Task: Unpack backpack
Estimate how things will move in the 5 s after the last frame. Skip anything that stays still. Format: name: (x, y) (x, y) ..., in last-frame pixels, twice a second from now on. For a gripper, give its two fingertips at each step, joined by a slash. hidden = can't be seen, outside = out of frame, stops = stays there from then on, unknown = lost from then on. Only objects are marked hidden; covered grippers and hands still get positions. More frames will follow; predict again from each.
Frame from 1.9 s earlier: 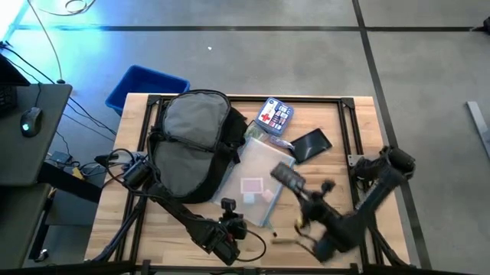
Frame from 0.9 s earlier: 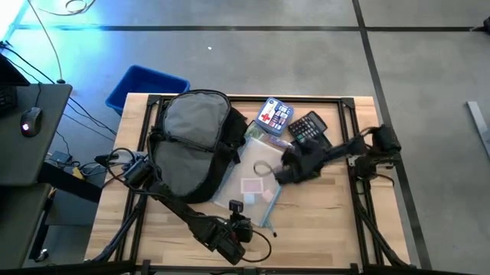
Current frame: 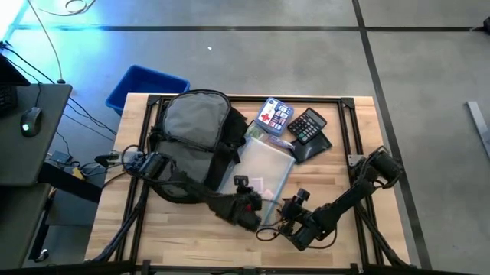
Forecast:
translucent zipper pouch with blue trim: (253, 182) (259, 180) (257, 183) (254, 182) (257, 188) (270, 199) (256, 192) (263, 199) (267, 202) (263, 200) (263, 199)
small pink eraser: (267, 196) hidden hidden hidden (269, 202) hidden (266, 204) (273, 216) (280, 230) stops
pink pad with white border: (252, 186) (257, 184) (255, 190) (253, 189) (256, 193) (268, 204) (259, 199) (264, 206) (267, 211) (264, 208) (262, 207)
robot's left gripper: (253, 188)/(253, 189) (256, 192)/(256, 192) (253, 201)/(253, 201) (253, 200)/(253, 200) (244, 195)/(244, 195) (234, 195)/(234, 195) (214, 184)/(214, 184) (234, 194)/(234, 194) (228, 190)/(228, 190) (225, 190)/(225, 190) (222, 188)/(222, 188)
robot's right gripper: (277, 208)/(281, 199) (273, 208)/(280, 195) (271, 205)/(280, 191) (267, 201)/(273, 189) (275, 214)/(278, 206) (281, 220)/(283, 210) (272, 215)/(274, 206) (279, 234)/(279, 225) (281, 240)/(281, 231) (275, 232)/(277, 219) (279, 233)/(281, 222)

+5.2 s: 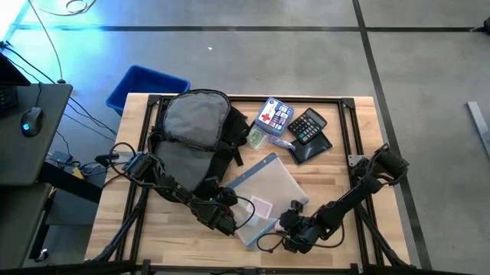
small pink eraser: (279, 227) (279, 227) (281, 232) (284, 240) hidden hidden hidden (289, 137) stops
robot's left gripper: (222, 188)/(222, 188) (222, 188)/(222, 188) (221, 188)/(221, 188) (221, 188)/(221, 188) (221, 188)/(221, 188) (221, 189)/(221, 189) (222, 193)/(222, 193) (222, 194)/(222, 194) (223, 192)/(223, 192) (235, 192)/(235, 192) (238, 193)/(238, 193)
robot's right gripper: (279, 232)/(281, 222) (279, 236)/(282, 222) (280, 241)/(282, 226) (283, 245)/(287, 231) (285, 238)/(289, 226) (289, 211)/(290, 203) (282, 145)/(289, 139) (278, 153)/(288, 141) (273, 245)/(275, 228) (258, 233)/(263, 217) (251, 226)/(255, 210)

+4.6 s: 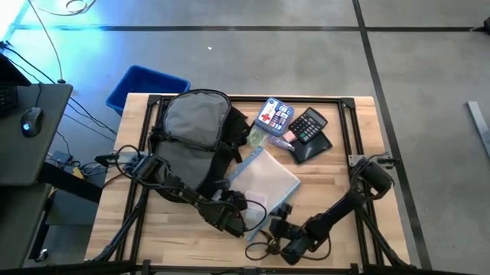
robot's right gripper: (259, 228)/(264, 213) (249, 224)/(253, 209) (251, 221)/(255, 209) (257, 220)/(257, 219) (258, 228)/(259, 220) (260, 233)/(262, 219) (259, 220)/(262, 206) (253, 224)/(254, 210) (272, 233)/(272, 229) (278, 195)/(279, 191) (269, 143)/(275, 138)

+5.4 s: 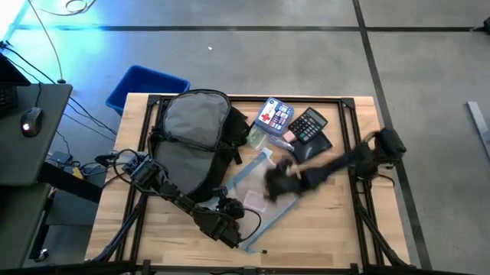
robot's left gripper: (233, 200)/(233, 200) (238, 207)/(238, 207) (236, 190)/(236, 190) (240, 194)/(240, 194) (243, 197)/(243, 197) stops
robot's right gripper: (262, 181)/(268, 170) (272, 247)/(273, 232) (265, 237)/(267, 223) (260, 231)/(263, 216) (253, 219)/(254, 206) (248, 218)/(250, 204) (254, 210)/(259, 195) (253, 213)/(259, 196) (254, 216)/(260, 198) (259, 215)/(266, 198) (261, 218)/(266, 200)

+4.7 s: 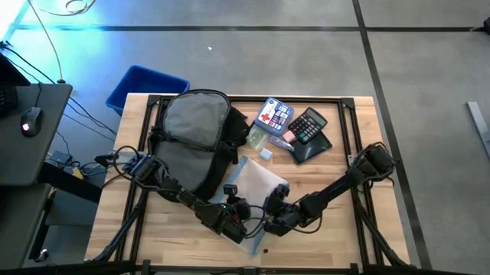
pink pad with white border: (250, 203) (252, 204) (258, 210) (277, 219) (259, 171) (258, 156) (258, 141) (258, 134) stops
robot's left gripper: (242, 199)/(242, 199) (241, 199)/(241, 199) (240, 199)/(240, 199) (234, 195)/(234, 195) (228, 198)/(228, 198) stops
robot's right gripper: (260, 215)/(266, 197) (260, 218)/(266, 201) (263, 217)/(267, 204) (284, 242)/(285, 226) (257, 166)/(265, 155) (249, 134)/(262, 125) (286, 122)/(298, 114) (314, 119)/(328, 116) (314, 125)/(326, 124) (314, 123)/(317, 123) (324, 117)/(324, 117)

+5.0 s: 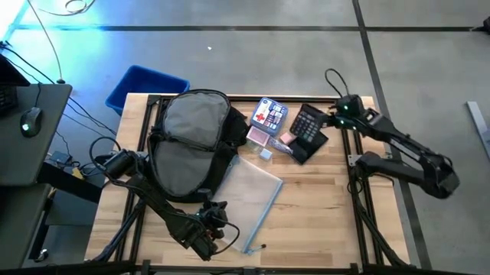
black calculator: (308, 123) (304, 170) (297, 201) (290, 213) (288, 224) (288, 227) (287, 227) (287, 228) (283, 225) (278, 222) (281, 225)
robot's left gripper: (227, 202)/(227, 202) (227, 202)/(227, 202) (232, 207)/(232, 207) (262, 232)/(260, 240) (254, 217)/(253, 228) (247, 220)/(247, 226) (246, 223)/(246, 228) (246, 223)/(246, 228) (244, 225)/(243, 229) (246, 232)/(245, 238) (247, 228)/(247, 239)
robot's right gripper: (324, 117)/(324, 117) (324, 156)/(324, 156) (304, 189)/(304, 189) (303, 194)/(303, 194) (300, 210)/(300, 209) (297, 209)/(298, 205) (293, 212)/(297, 201) (288, 215)/(291, 204) (283, 213)/(284, 210) (286, 209)/(286, 207) (290, 215)/(291, 214)

